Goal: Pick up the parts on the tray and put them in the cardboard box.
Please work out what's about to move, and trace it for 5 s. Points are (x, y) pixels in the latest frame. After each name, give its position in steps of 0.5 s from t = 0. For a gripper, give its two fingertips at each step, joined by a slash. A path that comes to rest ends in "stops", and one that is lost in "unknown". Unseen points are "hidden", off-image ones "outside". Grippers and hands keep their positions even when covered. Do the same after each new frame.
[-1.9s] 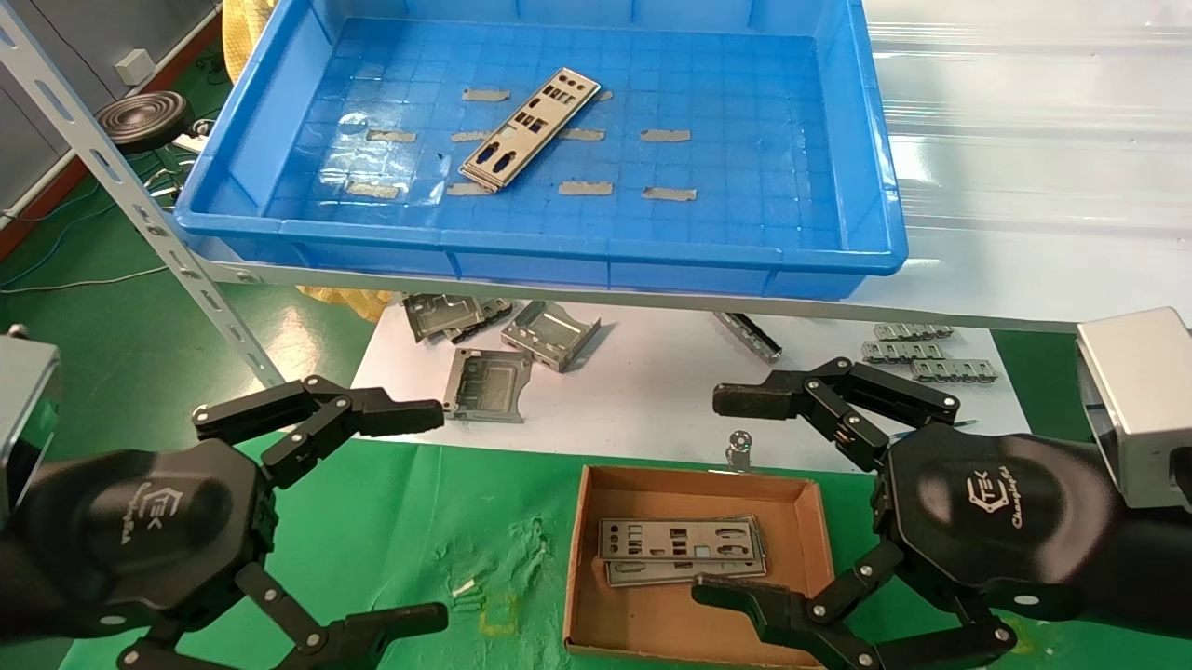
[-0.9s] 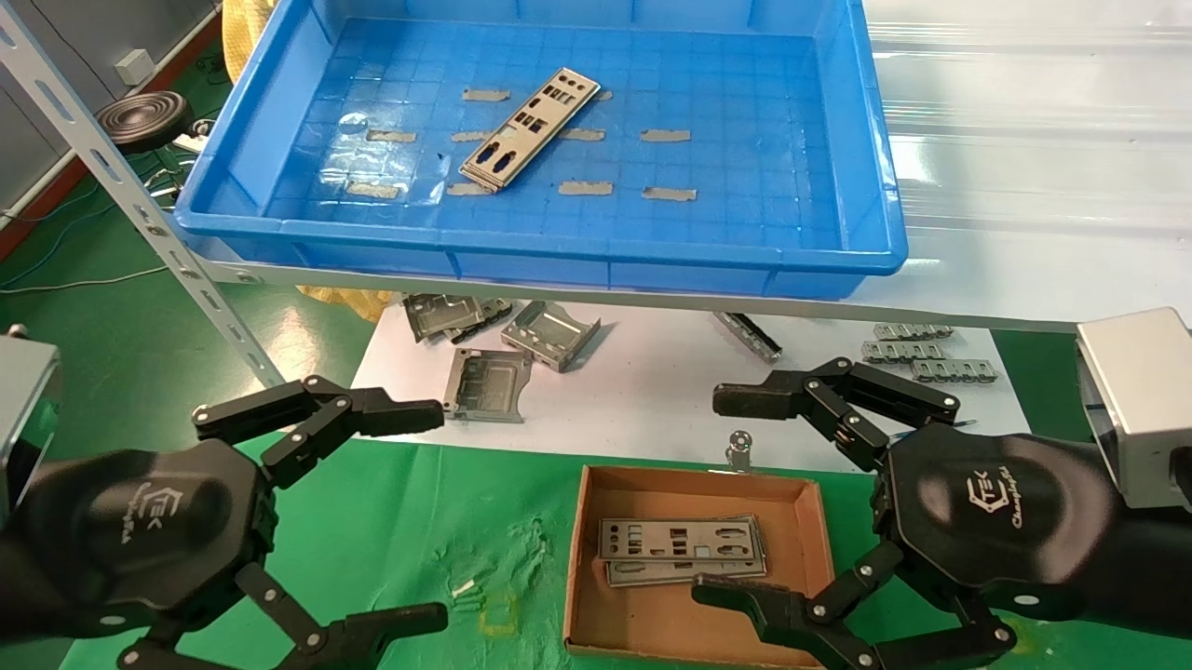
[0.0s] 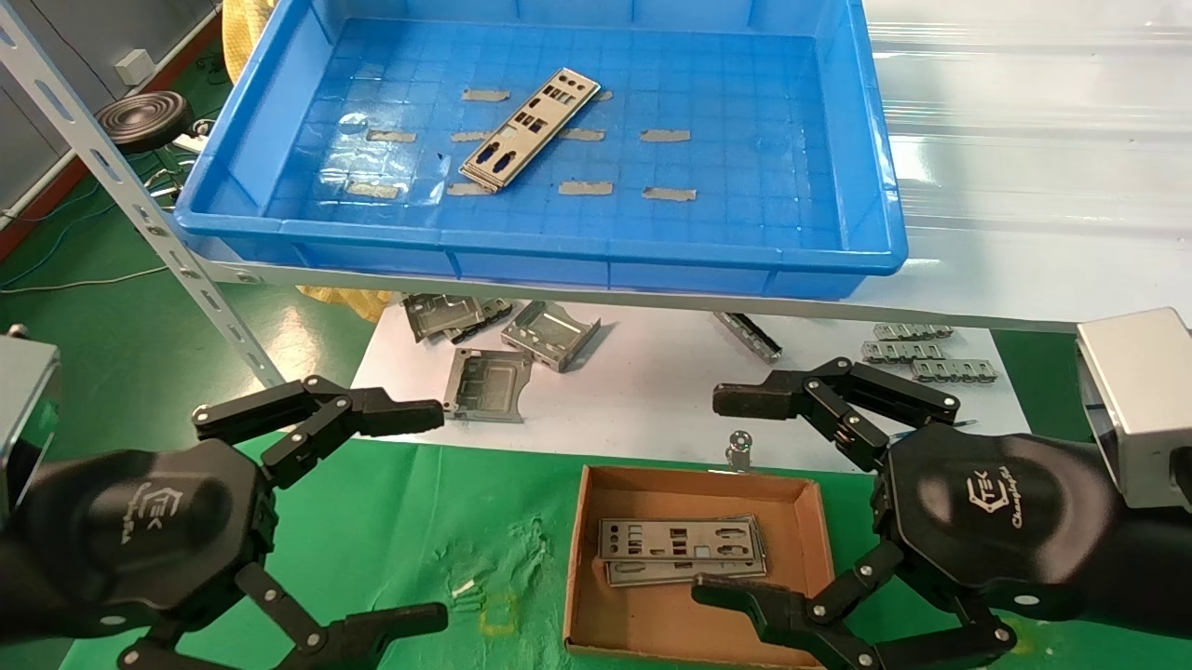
robot's left gripper: (431, 598)/(431, 436) (431, 598)/(431, 436) (431, 598)/(431, 436) (431, 598)/(431, 436) (431, 598)/(431, 436) (454, 509)/(444, 362) (565, 165)/(521, 81) (588, 92)/(532, 36) (589, 116)/(534, 67) (589, 124)/(535, 79) (586, 114)/(542, 80)
robot's right gripper: (705, 596)/(712, 404) (702, 591)/(710, 406) (687, 563)/(694, 424) (673, 518)/(677, 456) (671, 493)/(672, 479) (671, 491)/(672, 481) (671, 491)/(672, 481) (671, 491)/(672, 481) (671, 493)/(672, 479) (673, 516)/(677, 458) (686, 562)/(694, 424)

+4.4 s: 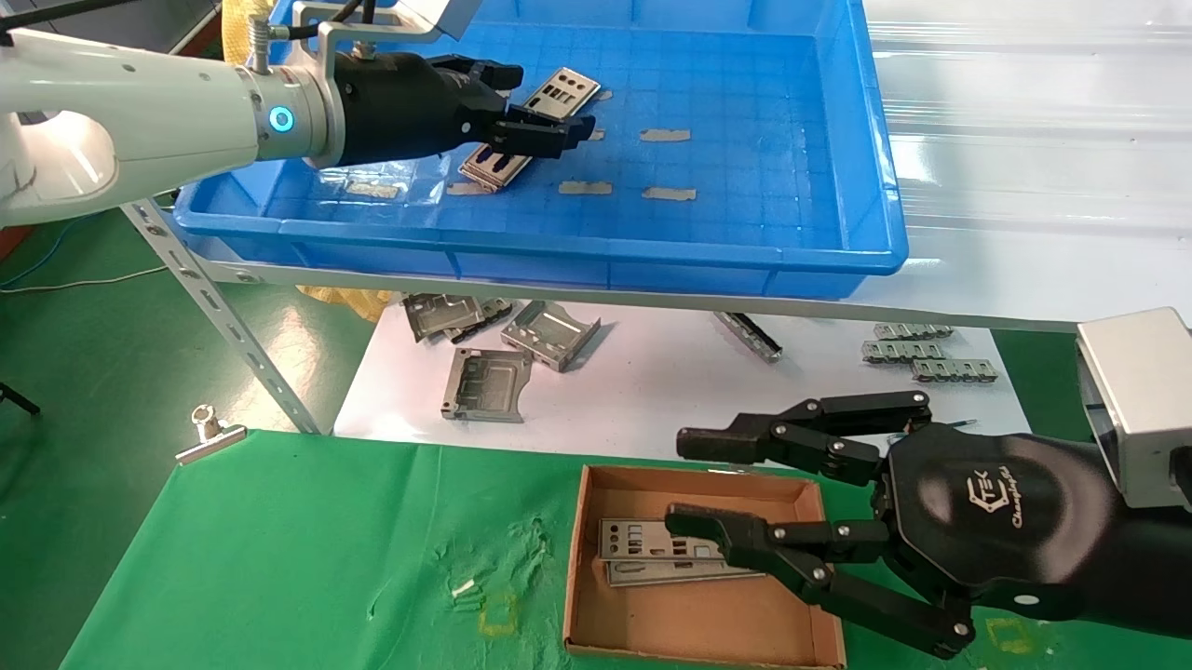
metal I/O shield plate: (531, 128) (531, 128) (536, 132) (540, 130) (538, 121) (535, 107) (557, 103) (576, 107) (564, 125) stops
robot's left gripper: (589, 124)/(534, 77) (587, 117)/(541, 80) (578, 103)/(554, 83) (566, 86)/(559, 80) (568, 65)/(565, 63) (579, 40)/(576, 38) (592, 9)/(589, 7) outside (586, 21)/(583, 18) (595, 88)/(586, 78) (601, 101)/(572, 72)
robot's right gripper: (672, 510)/(675, 464) (682, 552)/(689, 431) (700, 588)/(708, 408) stops

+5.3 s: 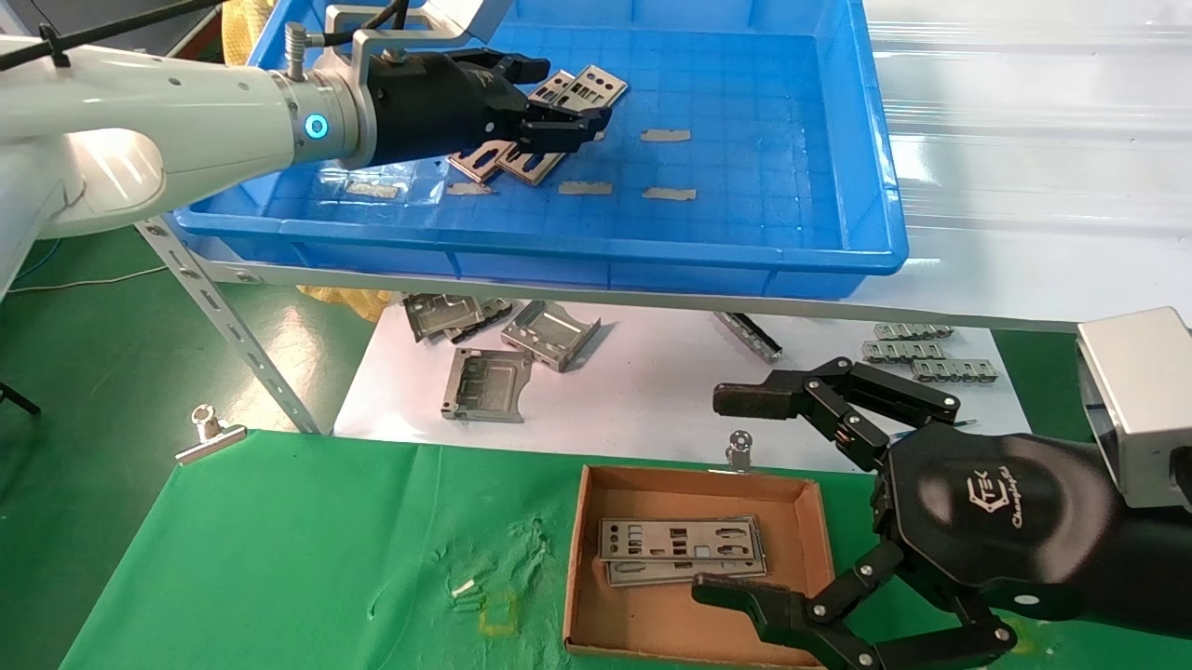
metal I/O shield plate: (564, 125) (566, 129) (569, 133) (592, 130) (620, 125) (644, 182) (657, 449) (693, 543) (682, 553) (682, 590) (682, 590)
robot's left gripper: (604, 111)/(564, 73) (608, 127)/(572, 91) (603, 126)/(581, 104) (597, 79)/(576, 59) (636, 27)/(615, 3) (695, 185)/(686, 145) (701, 459)/(702, 419) (719, 558)/(720, 523) (717, 574)/(716, 539) (720, 565)/(716, 512) (728, 544)/(708, 462)

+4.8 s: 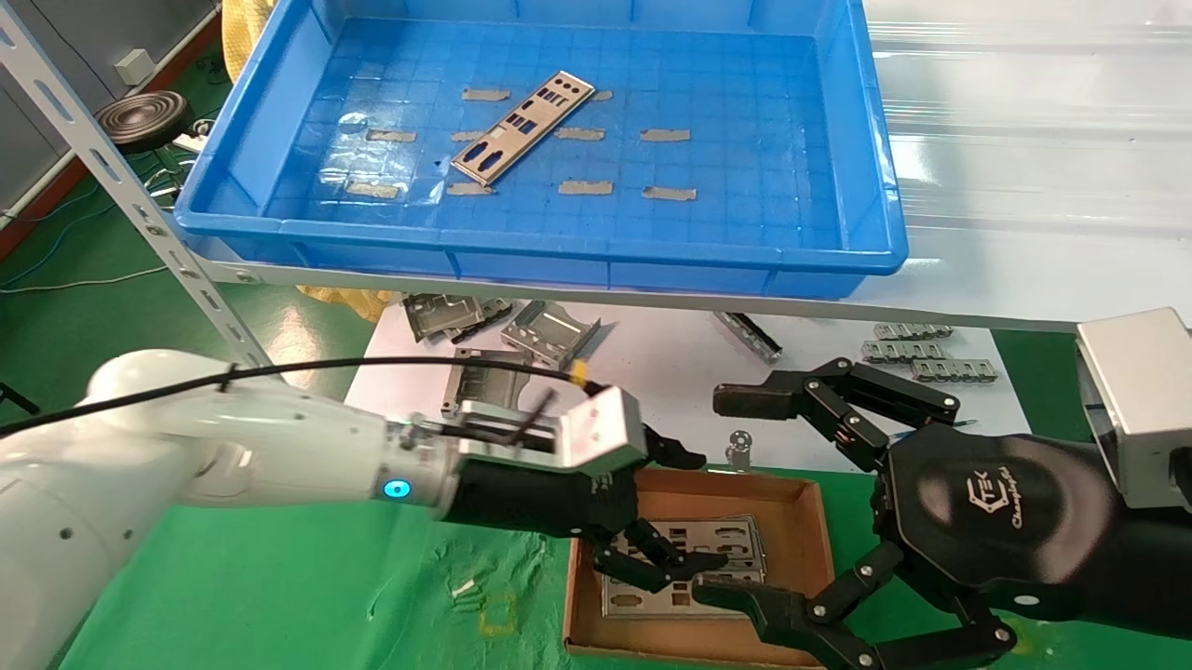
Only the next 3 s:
robot's left gripper: (726, 556)/(713, 483) (723, 539)/(700, 448) (692, 527)/(667, 432) (624, 510)/(602, 408) (537, 522)/(522, 401) (448, 580)/(445, 426) (422, 610)/(424, 443)

